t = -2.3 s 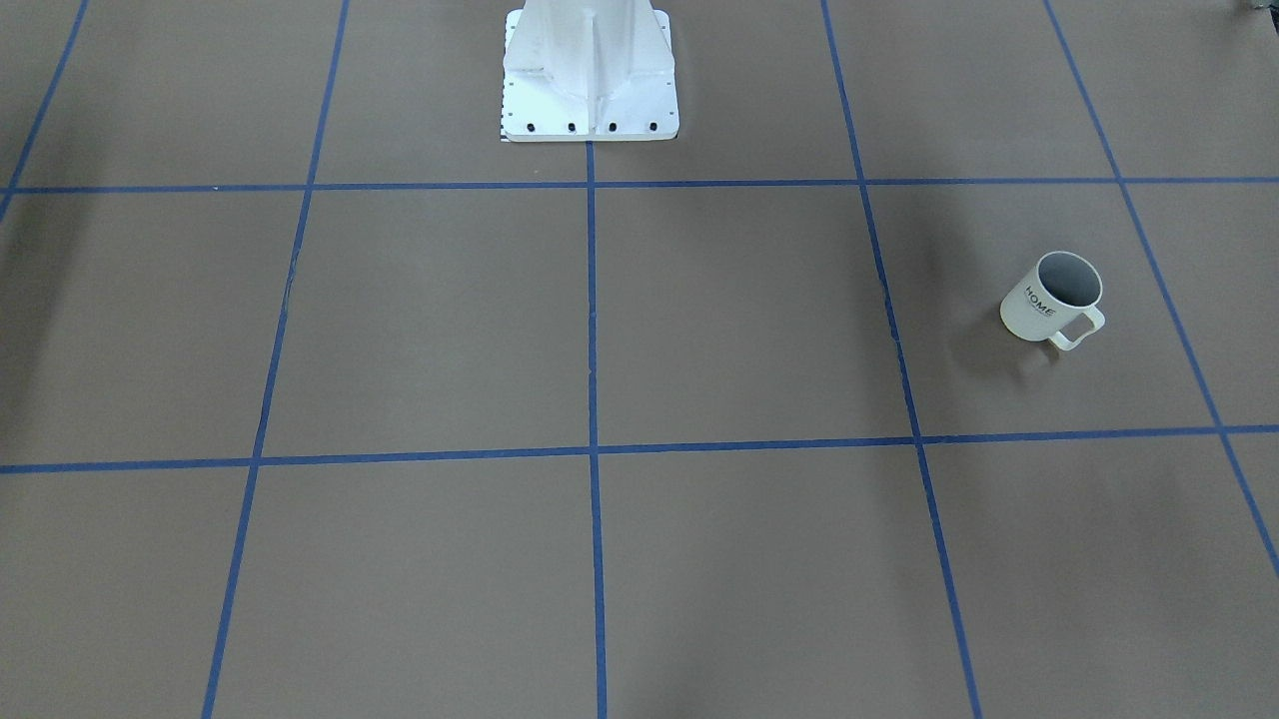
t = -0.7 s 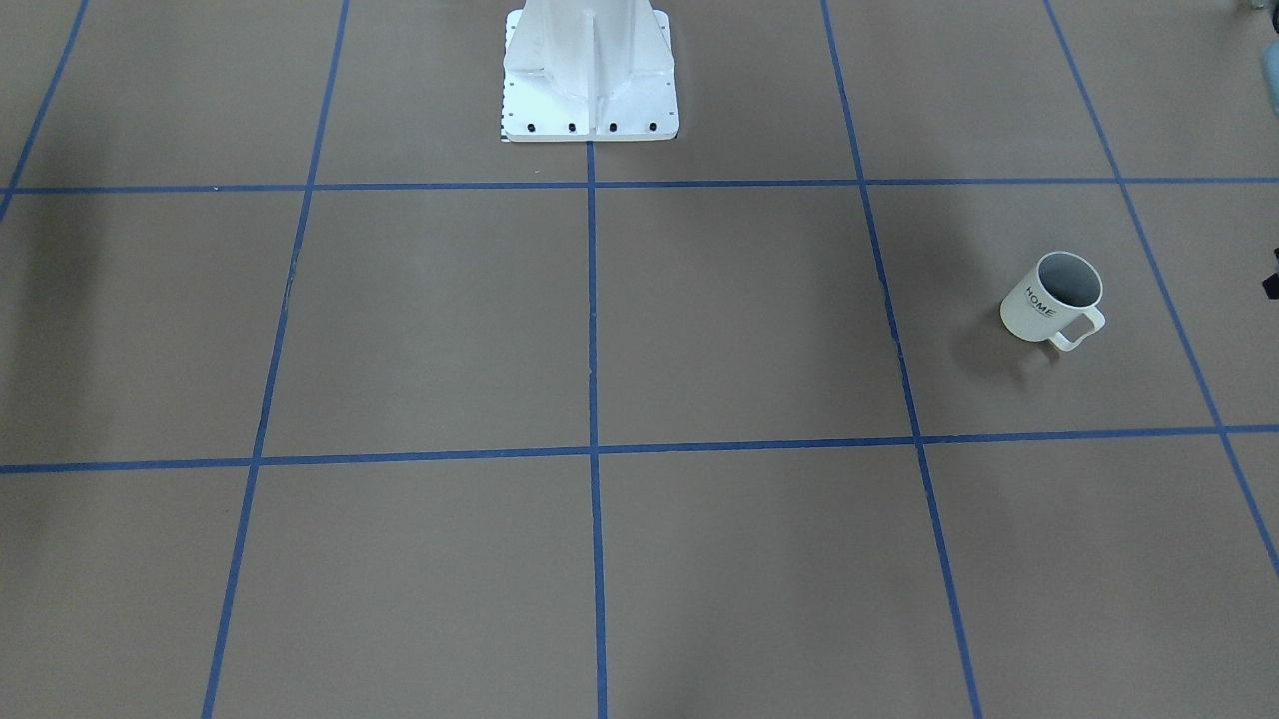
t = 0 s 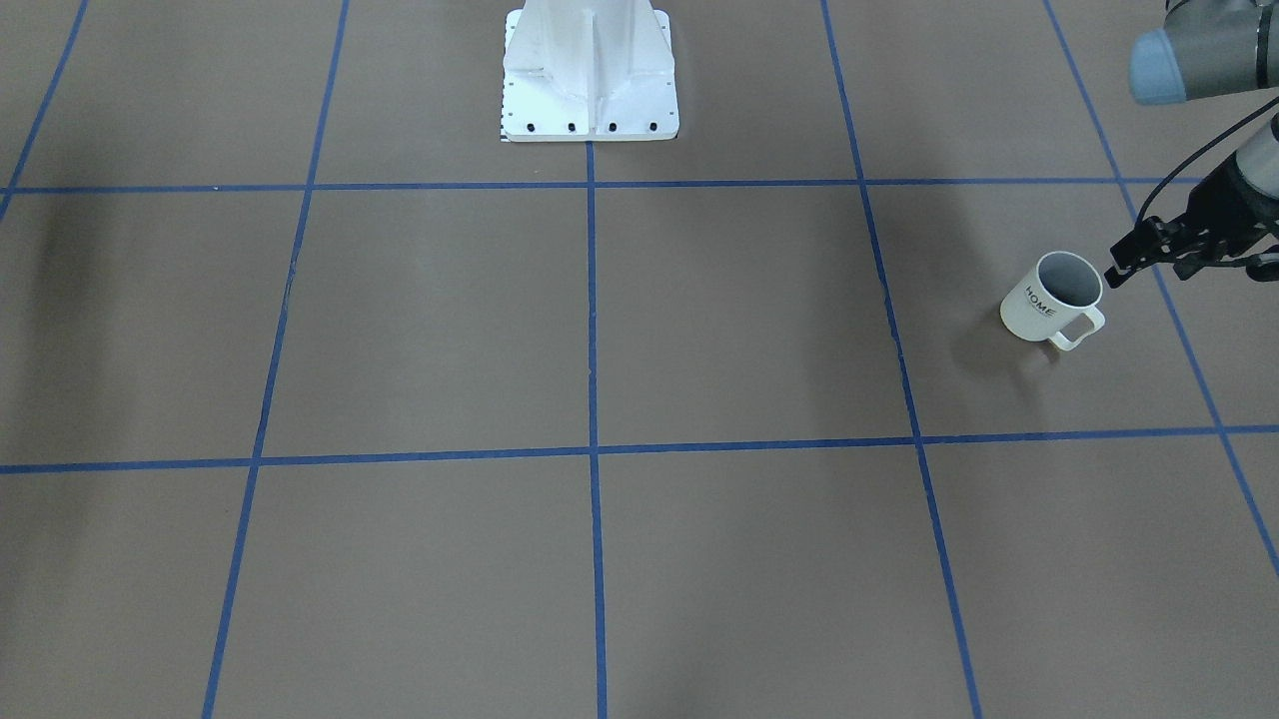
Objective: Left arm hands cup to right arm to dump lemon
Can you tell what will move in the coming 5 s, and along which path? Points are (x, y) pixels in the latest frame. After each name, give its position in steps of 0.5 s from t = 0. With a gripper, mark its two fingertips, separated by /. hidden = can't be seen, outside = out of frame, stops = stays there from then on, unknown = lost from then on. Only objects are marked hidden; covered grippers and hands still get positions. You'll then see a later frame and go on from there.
white HOME mug: (1051, 300) (1051, 300) (1052, 300) (1053, 300) (1051, 317) (1045, 358) (1023, 400) (939, 439) (837, 435) (734, 431) (639, 425)
yellow-green lemon: hidden hidden hidden hidden hidden hidden (1033, 402) (951, 445) (845, 439) (739, 433) (641, 425)
robot's left gripper: (1173, 275)/(1108, 282) (1144, 279)/(1080, 284) (1124, 282)/(1065, 286) (1100, 291)/(1077, 291) (1082, 285)/(1079, 285) (1100, 314)/(1097, 315) (1062, 384)/(1059, 385) (971, 416)/(968, 418) (858, 445)/(856, 447) (764, 453)/(761, 454) (685, 412)/(681, 413)
robot's right gripper: outside outside outside outside outside outside (64, 374)/outside (323, 396)/(222, 451) (493, 369)/(409, 416) (557, 338)/(480, 370) (586, 316)/(513, 349)

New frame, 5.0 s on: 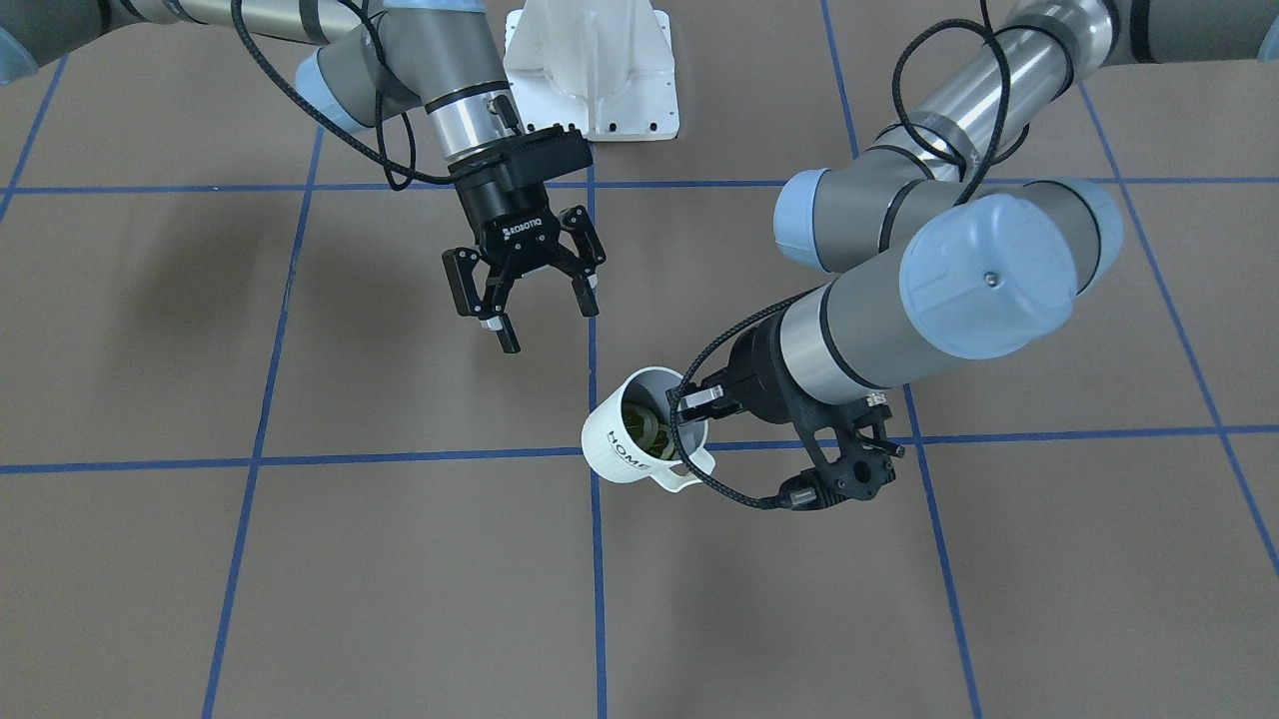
white HOME mug: (642, 427) (612, 398) (599, 380) (588, 363) (580, 349) (577, 339) (574, 328) (570, 316) (569, 309) (568, 305) (518, 306)
yellow-green lemon: (643, 427) (614, 398) (602, 380) (592, 363) (584, 349) (580, 339) (576, 328) (572, 314) (570, 309) (567, 306) (518, 307)
robot's left gripper: (688, 414)/(684, 415) (660, 389)/(657, 390) (647, 365)/(644, 366) (638, 354)/(635, 354) (628, 340)/(625, 340) (621, 328)/(618, 328) (622, 320)/(618, 321) (617, 310)/(613, 310) (612, 304)/(609, 304) (615, 290)/(609, 290) (656, 290)/(586, 284)

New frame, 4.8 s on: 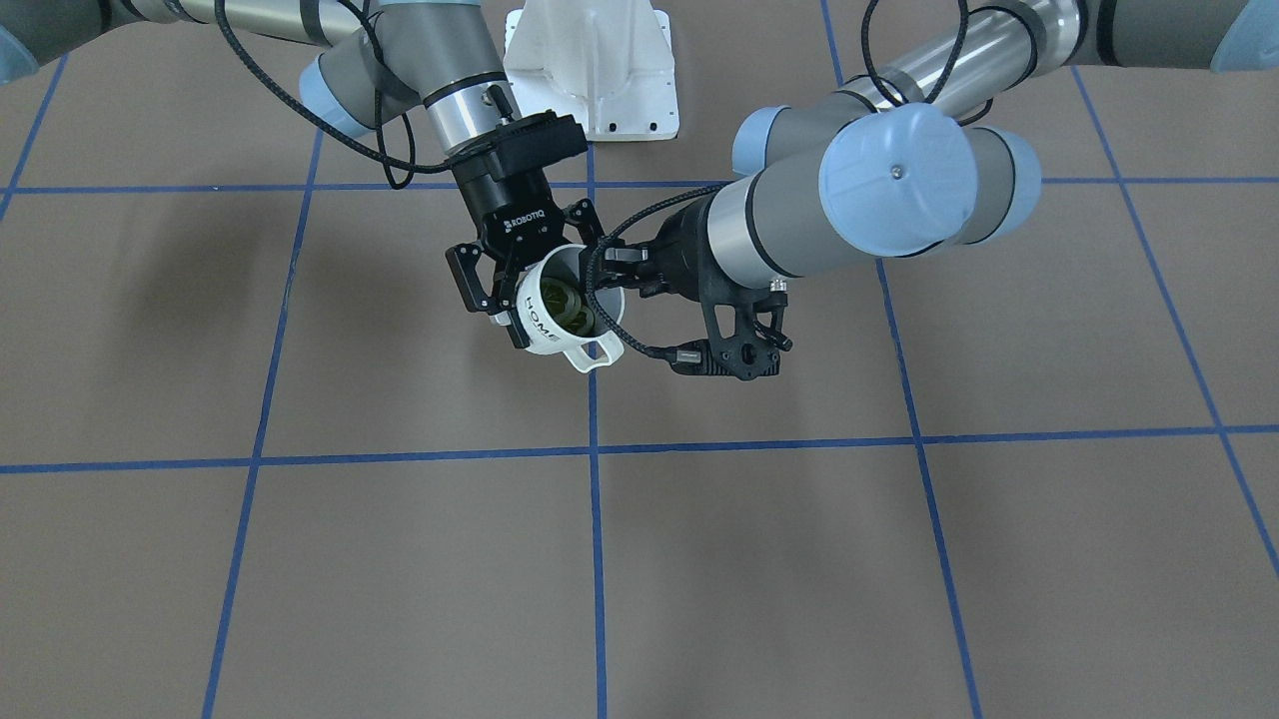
white HOME mug: (567, 302) (434, 314) (300, 327) (166, 339) hidden hidden hidden hidden hidden hidden hidden
yellow-green lemon: (566, 304) (436, 314) (307, 325) (177, 335) hidden hidden hidden hidden hidden hidden hidden
robot's left gripper: (639, 288)/(589, 283) (698, 314)/(617, 310) (792, 383)/(717, 394) (891, 475)/(813, 486) (1039, 484)/(955, 479) (1074, 448)/(989, 438) (1074, 444)/(989, 432) stops
robot's right gripper: (592, 314)/(523, 345) (562, 327)/(490, 356) (438, 353)/(354, 375) (222, 346)/(135, 371) (29, 275)/outside outside outside outside outside outside outside

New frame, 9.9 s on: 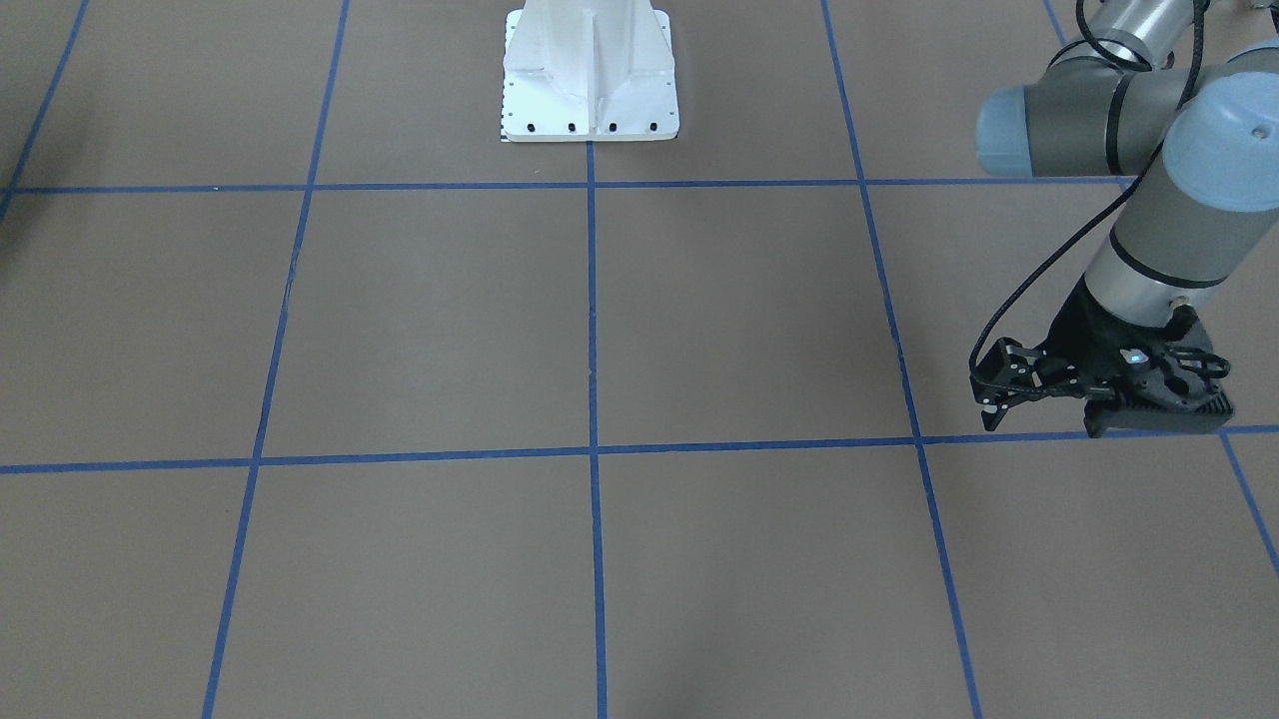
white HOME mug: hidden hidden hidden (258, 553) (382, 483) (510, 410) (568, 343) (581, 319) (584, 316) stops
robot's left gripper: (1085, 430)/(990, 423) (1084, 421)/(992, 414) (1057, 410)/(969, 405) (972, 388)/(894, 393) (873, 363)/(801, 374) (813, 331)/(741, 347) (776, 313)/(703, 324) (728, 295)/(659, 301) (703, 292)/(634, 296) (679, 297)/(617, 301) (662, 294)/(609, 296)
robot's right gripper: outside outside outside (286, 556)/(180, 598) (474, 485)/(391, 513) (573, 397)/(500, 411) (602, 350)/(531, 360) (606, 342)/(534, 352) stops

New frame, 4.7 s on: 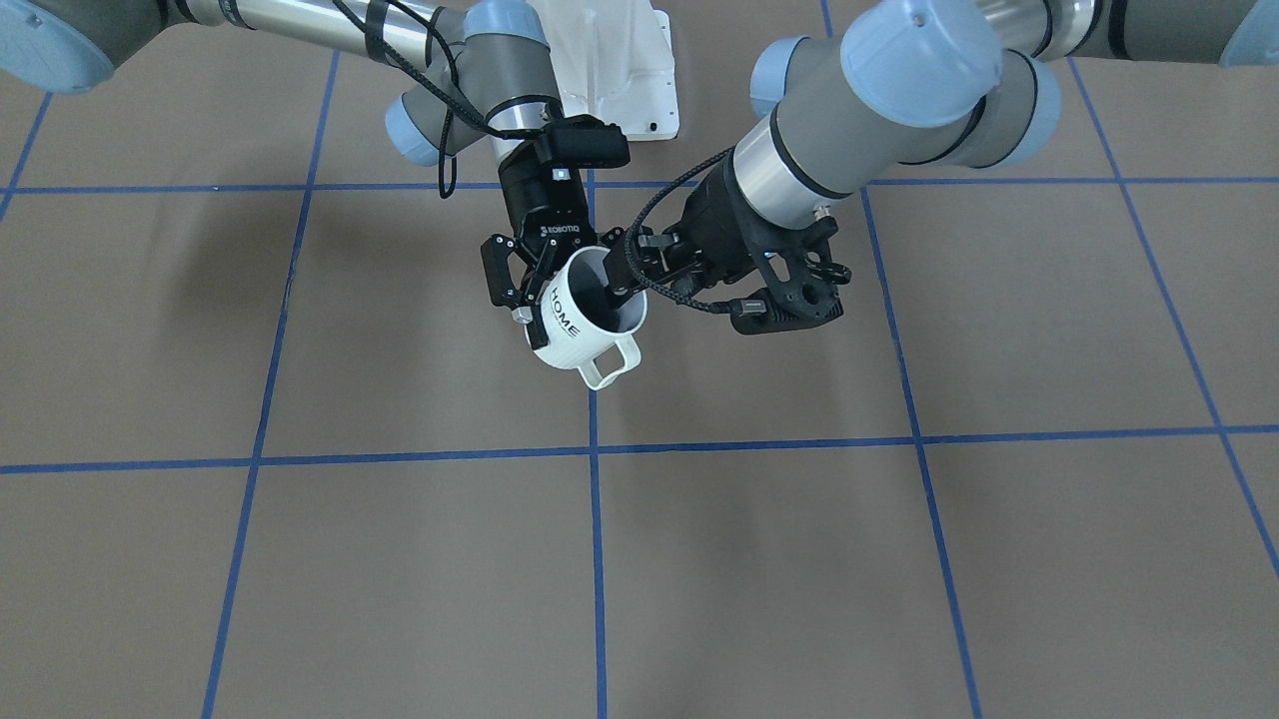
white HOME mug: (588, 312) (588, 311) (588, 310) (588, 310) (591, 310) (595, 310) (599, 310) (663, 351) (785, 399) (916, 449) (1044, 488)
robot's left gripper: (672, 295)/(611, 298) (659, 295)/(611, 298) (647, 299)/(621, 301) (643, 298)/(619, 299) (634, 298)/(625, 298) (632, 292)/(628, 292) (643, 296)/(640, 296) (703, 329)/(699, 330) (792, 407)/(789, 409) (924, 469)/(921, 470) (1093, 470)/(1089, 471)
robot's right gripper: (610, 336)/(540, 347) (612, 335)/(542, 345) (611, 334)/(541, 345) (611, 335)/(542, 345) (611, 335)/(542, 345) (614, 330)/(536, 341) (611, 331)/(533, 343) (610, 330)/(532, 342) (616, 325)/(533, 345) (543, 410)/(445, 445) (363, 467)/(249, 510)

